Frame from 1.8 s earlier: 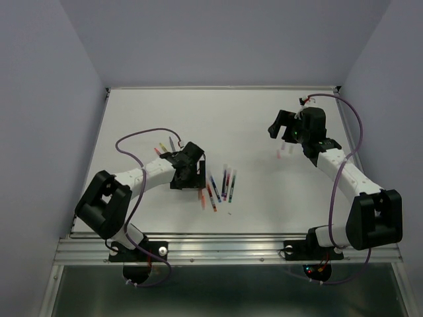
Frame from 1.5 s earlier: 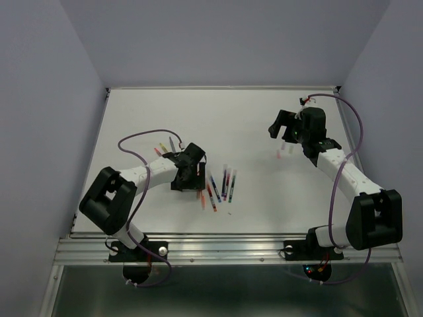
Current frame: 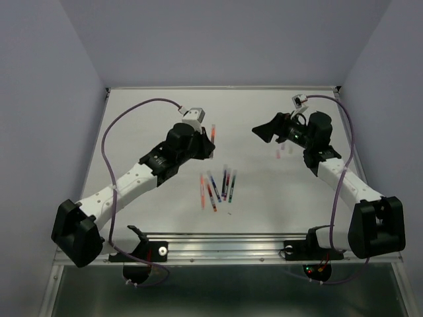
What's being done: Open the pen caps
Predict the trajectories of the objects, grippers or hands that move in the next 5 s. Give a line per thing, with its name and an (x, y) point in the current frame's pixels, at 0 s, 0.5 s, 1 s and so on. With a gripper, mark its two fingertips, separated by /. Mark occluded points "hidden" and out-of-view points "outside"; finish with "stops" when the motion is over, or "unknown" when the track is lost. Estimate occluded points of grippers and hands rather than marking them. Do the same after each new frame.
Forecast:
orange marker with tan barrel: (213, 141) (230, 140) (234, 140) (235, 139) (234, 158) (225, 168) (206, 159) (172, 162) (160, 160) (157, 163) (158, 165)
pale orange marker cap: (213, 128) (232, 126) (237, 126) (237, 125) (239, 116) hidden hidden hidden (270, 152) stops
robot's left gripper: (213, 146)/(213, 146) (230, 146)/(231, 146) (234, 146)/(235, 146) (235, 143)/(235, 143) (234, 149)/(234, 149) (233, 195)/(233, 196) (204, 158)/(205, 158) (173, 164)/(174, 164) (161, 162)/(162, 161) (157, 166)/(158, 165) (156, 169)/(162, 165)
robot's right gripper: (252, 129)/(264, 126) (239, 132)/(242, 125) (230, 127)/(232, 125) (229, 128)/(230, 127) (227, 130)/(228, 130) (259, 82)/(260, 82) (270, 128)/(272, 129) (268, 150)/(270, 150) (269, 151)/(274, 152) (268, 138)/(282, 139) (263, 126)/(285, 129)

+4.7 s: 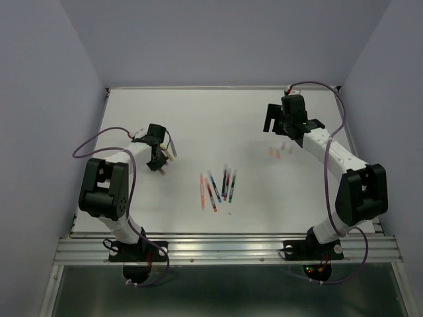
bright orange highlighter: (202, 192) (202, 192) (202, 192) (202, 192) (197, 192) (200, 191) (204, 172) (222, 148) (229, 151) (233, 151) (230, 165)
translucent pinkish highlighter cap: (201, 176) (201, 176) (201, 176) hidden hidden hidden hidden (224, 130) (233, 132) (236, 134) hidden
robot's left gripper: (158, 167)/(159, 167) (152, 170)/(164, 161) (181, 175)/(201, 171) (185, 191)/(206, 191) (192, 189)/(206, 191) (200, 189)/(201, 189) (198, 168)/(199, 168) (226, 148)/(227, 148) (232, 149)/(233, 150) (234, 149)/(235, 150) (232, 153)/(233, 153)
robot's right gripper: (266, 126)/(285, 129) (263, 126)/(284, 129) (262, 127)/(283, 130) (262, 128)/(283, 130) (264, 128)/(285, 130) (265, 128)/(286, 130) (251, 131)/(269, 129) (238, 135)/(245, 124) (233, 136)/(234, 129) (231, 136)/(231, 133) (230, 132)/(230, 132)

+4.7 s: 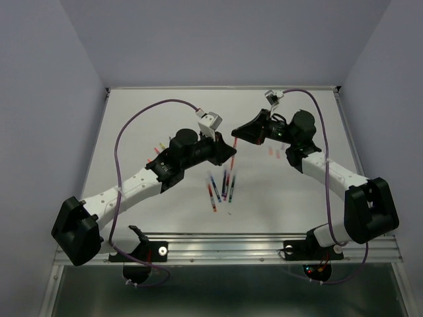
bright orange highlighter: (234, 151) (228, 171) (221, 190) (206, 181) (190, 172) (186, 173) (181, 173) stops
translucent pinkish highlighter cap: (237, 134) hidden hidden hidden (266, 153) stops
robot's left gripper: (235, 149)/(236, 150) (230, 156)/(231, 156) (222, 186)/(222, 186) (198, 164)/(199, 163) (190, 169)/(191, 168) (186, 169)/(187, 169) (177, 170)/(181, 169) (172, 166)/(191, 163) (188, 175)/(206, 173) (196, 182)/(211, 180) (199, 183)/(211, 182)
robot's right gripper: (231, 134)/(231, 133) (229, 134)/(229, 133) (263, 83)/(264, 84) (266, 132)/(267, 132) (264, 151)/(266, 151) (260, 151)/(269, 150) (254, 137)/(269, 137) (251, 138)/(271, 138) (252, 137)/(272, 137) (255, 137)/(276, 137) (257, 136)/(278, 137)

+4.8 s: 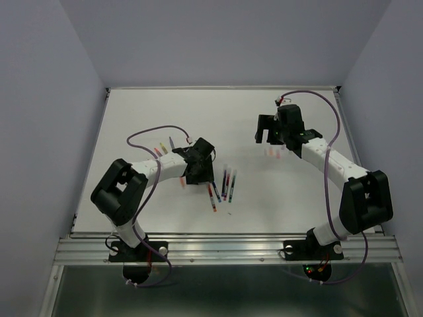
red pen with orange end: (211, 195) (209, 196) (206, 196) (204, 190) (210, 167) (213, 153) (215, 150) (215, 149) (221, 155) (239, 163) (259, 154)
robot's left gripper: (198, 183)/(211, 181) (203, 182)/(212, 181) (206, 182)/(207, 182) (202, 179)/(204, 179) (203, 150)/(205, 149) (205, 138)/(206, 138) (203, 136)/(208, 133) (204, 135)/(209, 132) (198, 126)/(200, 125) (180, 115)/(181, 113) (183, 153)/(184, 152)
robot's right gripper: (256, 136)/(277, 137) (257, 136)/(278, 137) (258, 136)/(279, 137) (248, 140)/(267, 138) (227, 158)/(237, 151) (209, 160)/(219, 153) (211, 155)/(211, 154) (210, 153)/(211, 152) (216, 162)/(217, 161) (232, 163)/(233, 163) (257, 157)/(259, 157)

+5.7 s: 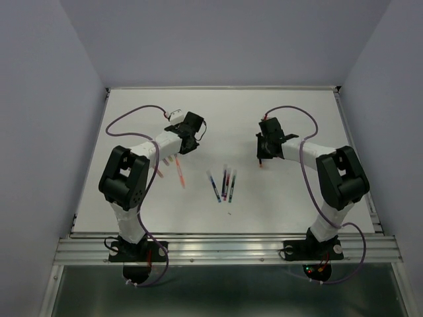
red pen with orange end: (259, 154) (266, 135) (269, 138) (271, 138) (270, 138) (232, 154) (193, 167) (179, 171) stops
robot's left gripper: (187, 149)/(189, 148) (216, 140)/(217, 140) (246, 144)/(248, 144) (249, 151)/(256, 150) (243, 150)/(257, 148) (175, 139)/(193, 128) (152, 154)/(169, 141) (153, 155)/(170, 141) (157, 153)/(174, 141) (159, 154)/(176, 142) (159, 157)/(176, 144)
robot's right gripper: (259, 155)/(261, 155) (265, 136)/(266, 136) (269, 139)/(271, 139) (271, 139)/(273, 139) (272, 138)/(274, 138) (233, 151)/(235, 151) (187, 167)/(190, 166) (183, 165)/(194, 162) (209, 176)/(221, 171) (208, 180)/(220, 174) (208, 175)/(212, 173)

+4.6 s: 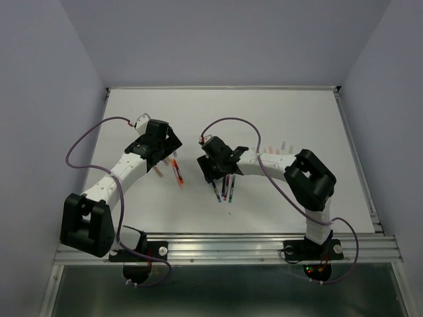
blue pen: (215, 187) (217, 186) (214, 182) (225, 141) (217, 143) (215, 143) (218, 144) (219, 145) (220, 176) (200, 160) (190, 163)
clear cap of blue pen: hidden hidden hidden (225, 128) (215, 129) (216, 128) (219, 129) (221, 129) hidden hidden (259, 157)
robot's left gripper: (159, 156)/(176, 143) (159, 157)/(176, 144) (160, 156)/(177, 145) (194, 153)/(211, 152) (208, 150)/(223, 149) (219, 148)/(221, 148) (222, 148)/(222, 148) (223, 147)/(224, 147) (223, 176)/(224, 176) (202, 162)/(203, 161) (190, 164)/(191, 163)
robot's right gripper: (207, 179)/(217, 173) (208, 175)/(212, 173) (208, 170)/(210, 169) (221, 128)/(223, 128) (213, 127)/(215, 128) (213, 128)/(215, 129) (214, 127)/(219, 128) (216, 126)/(218, 127) (258, 90)/(260, 91) (265, 130)/(268, 130) (258, 153)/(261, 153)

